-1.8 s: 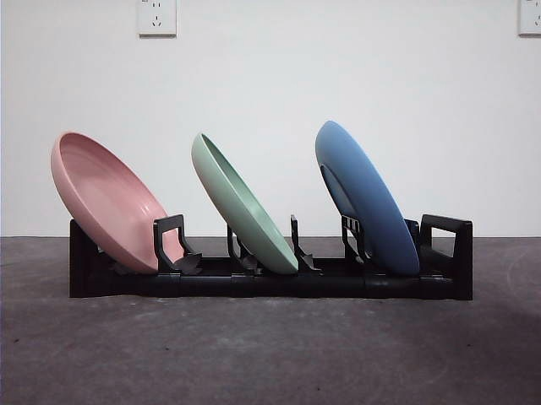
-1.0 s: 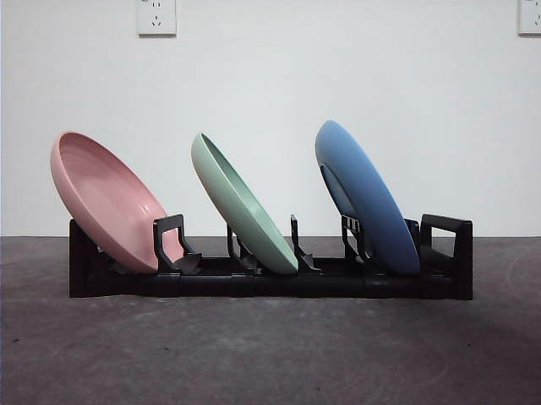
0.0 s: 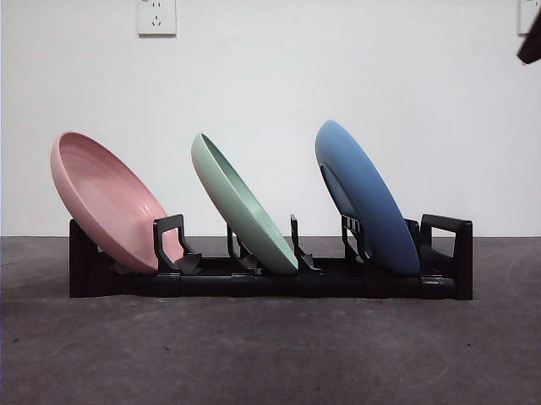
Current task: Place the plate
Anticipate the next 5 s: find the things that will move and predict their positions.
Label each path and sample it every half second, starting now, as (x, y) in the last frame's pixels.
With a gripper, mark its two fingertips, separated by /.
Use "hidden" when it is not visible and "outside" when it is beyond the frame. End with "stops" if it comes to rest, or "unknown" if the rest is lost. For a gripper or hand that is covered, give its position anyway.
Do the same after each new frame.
blue plate: (368, 198) (368, 198) (368, 198) (367, 198) (363, 187) (357, 91) (389, 65) (328, 188) (275, 297) (265, 328) (262, 338)
right gripper: (519, 57)/(525, 62) (446, 51)/(485, 77) (365, 90)/(404, 107) (306, 124)/(338, 131) (317, 128)/(325, 122) (315, 22)/(322, 18) (364, 3)/(370, 1) (313, 187)/(318, 176) (258, 333)/(263, 314) (199, 303)/(225, 275) (259, 186)/(302, 165)

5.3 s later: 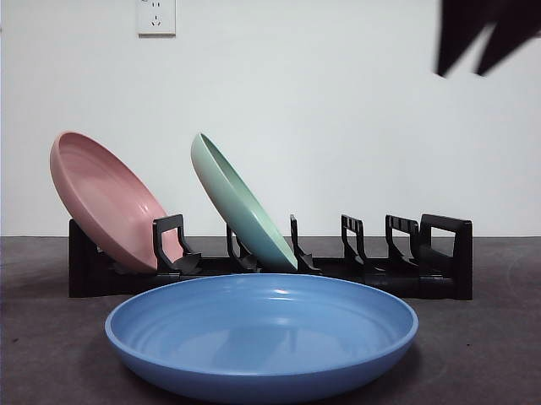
pink plate: (116, 203) (116, 203) (116, 203) (115, 203) (108, 180) (92, 130) (70, 100) (60, 71) (73, 111) (112, 215) (188, 276)
left gripper: outside (33, 84)/(91, 71) (52, 141)/(98, 140) (67, 143)/(87, 145) (64, 127)/(70, 127) (39, 84)/(45, 85) (17, 62)/(25, 62) outside outside outside (57, 247)/(77, 240)
right gripper: (440, 74)/(479, 73) (468, 84)/(511, 84) (468, 84)/(511, 84) (469, 84)/(512, 85) (471, 86)/(514, 86) (473, 87)/(517, 87) (475, 88)/(518, 89) stops

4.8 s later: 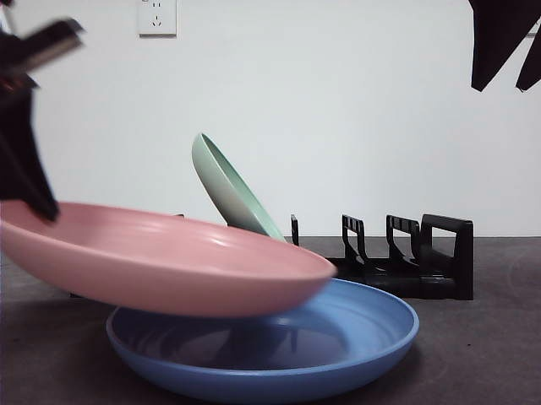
pink plate: (161, 259) (221, 298) (259, 322) (259, 322) (259, 322) (259, 322) (259, 322) (259, 322) (259, 322) (259, 322) (260, 317)
green plate: (243, 204) (243, 204) (243, 204) (243, 204) (243, 204) (243, 204) (236, 182) (235, 83) (317, 142) (260, 248) (249, 308)
left gripper: (44, 223)/(54, 219) (73, 277)/(105, 266) (57, 237)/(110, 216) (0, 84)/(4, 55) outside outside outside outside outside outside outside
right gripper: (477, 89)/(521, 89) (478, 90)/(521, 90) (463, 83)/(505, 88) (375, 57)/(418, 83) (215, 79)/(258, 104) (188, 158)/(220, 159) (193, 138)/(203, 133) (188, 39)/(196, 34) (323, 141)/(330, 131) (354, 273)/(340, 250) (337, 341)/(317, 306)

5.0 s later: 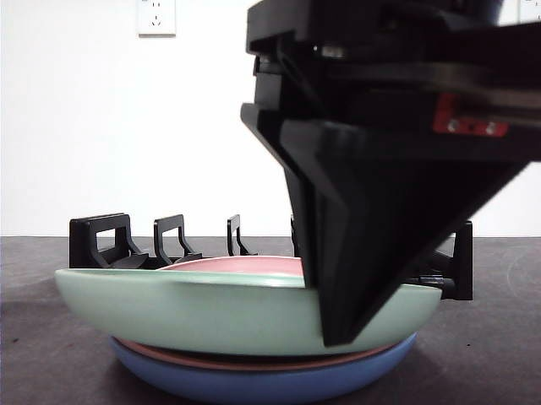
green plate: (249, 311) (261, 306) (265, 304) stops
left gripper: outside outside outside (22, 56)/(46, 48) (30, 47)/(40, 42) outside outside outside outside outside outside
right gripper: (336, 343)/(316, 308) (324, 306)/(302, 267) (358, 126)/(365, 116) (452, 54)/(463, 59) (480, 52)/(486, 56) (475, 42)/(480, 47) (472, 36)/(476, 41) (471, 28)/(475, 33) (480, 0)/(484, 3) outside outside

